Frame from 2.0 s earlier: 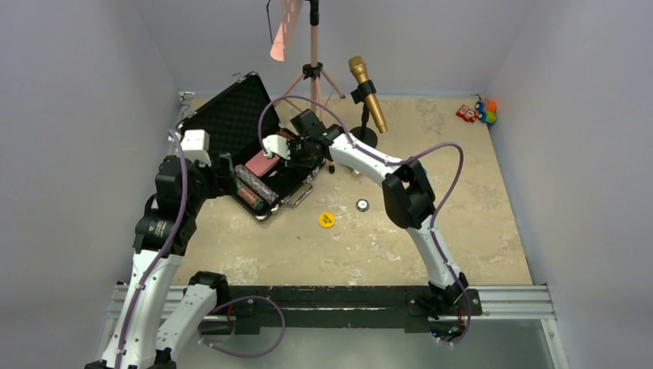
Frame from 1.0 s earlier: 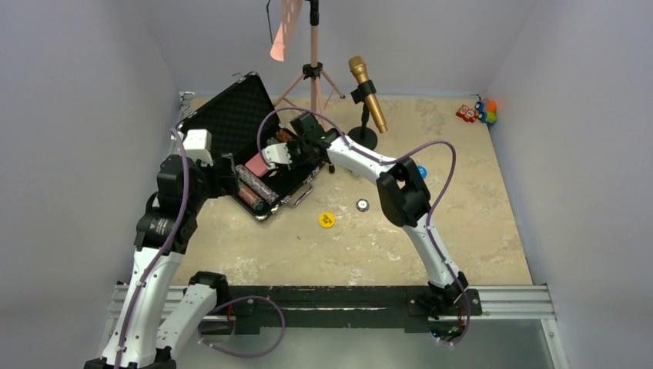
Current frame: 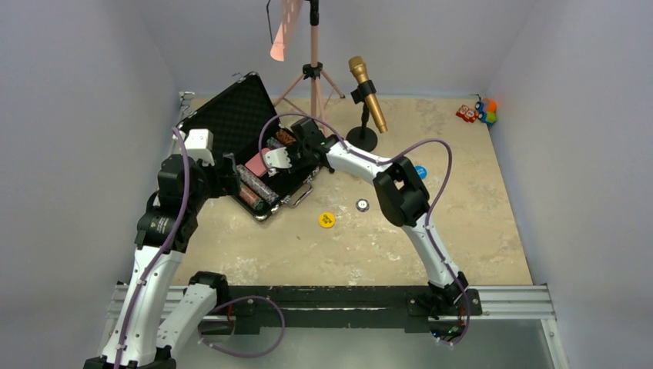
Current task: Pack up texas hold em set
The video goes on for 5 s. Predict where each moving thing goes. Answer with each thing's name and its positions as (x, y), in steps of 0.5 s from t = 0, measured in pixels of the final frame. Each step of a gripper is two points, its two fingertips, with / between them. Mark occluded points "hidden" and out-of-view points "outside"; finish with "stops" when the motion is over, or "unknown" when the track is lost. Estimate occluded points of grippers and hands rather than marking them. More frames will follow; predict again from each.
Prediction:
robot's right gripper: (293, 160)/(291, 155) (295, 163)/(293, 155) (296, 165)/(292, 152) (296, 165)/(293, 153) (296, 163)/(293, 150) (296, 162)/(292, 148) (293, 156)/(290, 142) (294, 159)/(291, 144) (295, 157)/(292, 138) (304, 154)/(308, 133) (335, 167)/(349, 154)

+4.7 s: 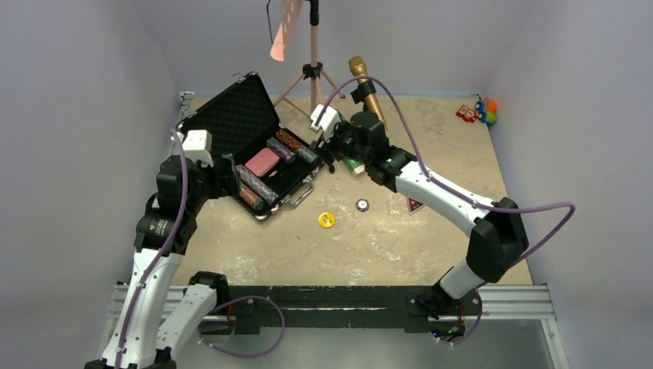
purple and white poker chip: (362, 205) (362, 205) hidden hidden hidden hidden hidden hidden hidden (315, 204) (314, 202)
robot's left gripper: (204, 173)/(238, 172) (200, 173)/(234, 172) (200, 173)/(234, 172) (201, 173)/(235, 172) (201, 173)/(235, 172) (201, 173)/(235, 172) (204, 174)/(237, 173) (234, 179)/(260, 176) (280, 195)/(297, 189) (300, 197)/(311, 190) (310, 201)/(318, 195)
robot's right gripper: (314, 147)/(325, 129) (346, 183)/(362, 175) (356, 206)/(371, 203) (356, 206)/(372, 203) (356, 207)/(370, 205) (357, 207)/(368, 205) (357, 206)/(367, 205) (349, 207)/(358, 203) (326, 211)/(334, 204) (317, 210)/(324, 202) (317, 209)/(323, 201)

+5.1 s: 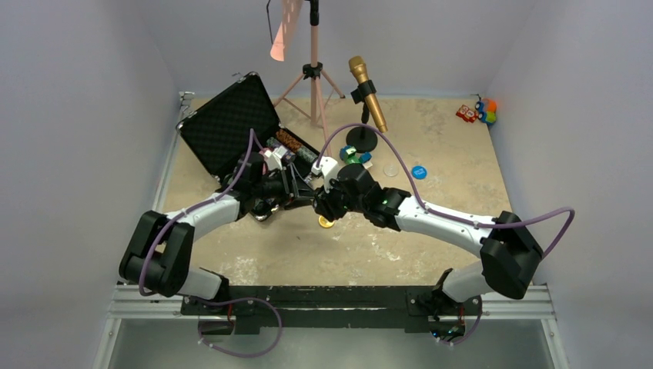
purple and white poker chip: (314, 202) (312, 195) (310, 188) (309, 176) hidden hidden hidden hidden hidden hidden hidden
robot's left gripper: (312, 202)/(320, 195) (317, 204)/(321, 200) (318, 203)/(318, 203) (298, 154)/(298, 154) (293, 149)/(293, 149) (299, 151)/(299, 151) (298, 151)/(298, 151) (296, 150)/(296, 150) (294, 152)/(296, 153) (291, 151)/(295, 153) (284, 145)/(299, 152)
robot's right gripper: (317, 209)/(323, 201) (317, 209)/(323, 201) (314, 214)/(328, 198) (318, 203)/(337, 182) (322, 205)/(342, 184) (322, 204)/(342, 183) (323, 203)/(343, 182) (325, 203)/(345, 183) (325, 202)/(346, 182) (326, 204)/(346, 183) (335, 195)/(357, 178)

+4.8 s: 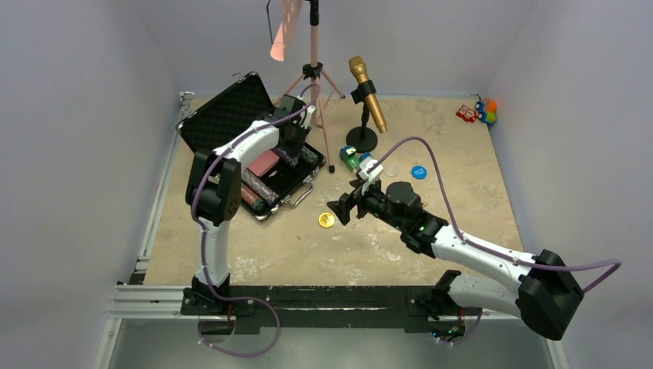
robot's left gripper: (287, 149)/(297, 153) (270, 137)/(293, 144) (232, 162)/(263, 167) (226, 175)/(257, 178) (228, 175)/(258, 179) (229, 175)/(259, 179) (229, 175)/(259, 179) (229, 175)/(259, 179) (229, 175)/(259, 179) (221, 175)/(253, 178) (218, 174)/(250, 176)
robot's right gripper: (328, 202)/(349, 183) (345, 186)/(369, 175) (364, 176)/(388, 173) (327, 208)/(349, 200) (318, 222)/(336, 212) (321, 224)/(336, 215) (320, 224)/(335, 215) (321, 224)/(333, 217) (320, 222)/(331, 215) (295, 189)/(307, 182) (280, 177)/(291, 169)

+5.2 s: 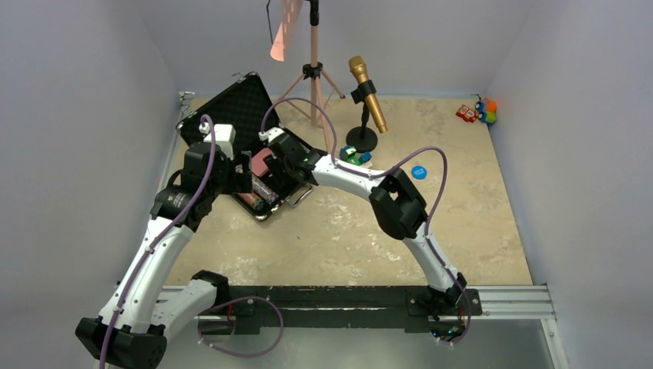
robot's left gripper: (218, 174)/(250, 176) (218, 174)/(250, 176) (219, 174)/(250, 176) (218, 174)/(249, 176) (205, 172)/(238, 171) stops
robot's right gripper: (279, 178)/(290, 171) (281, 177)/(292, 170) (282, 177)/(293, 169) (279, 180)/(294, 169) (315, 161)/(333, 152) (390, 157)/(410, 158) (386, 165)/(404, 166) (384, 169)/(402, 171) stops

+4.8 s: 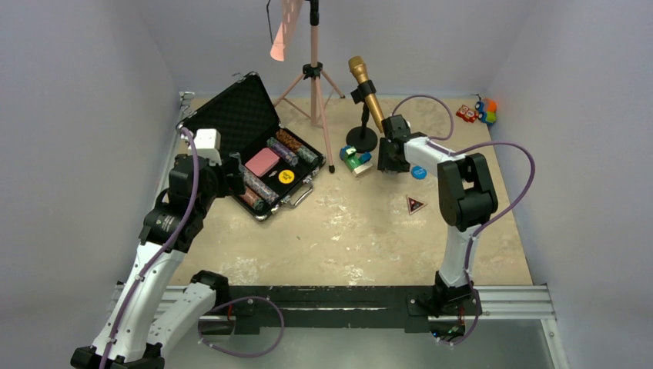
robot's right gripper: (384, 170)/(397, 171) (384, 169)/(396, 170) (389, 183)/(395, 183) (384, 171)/(403, 173) (382, 172)/(401, 174) (386, 172)/(401, 173) (387, 172)/(400, 173) (375, 192)/(388, 192) (349, 195)/(362, 193) (296, 173)/(309, 168) (281, 181)/(293, 175)

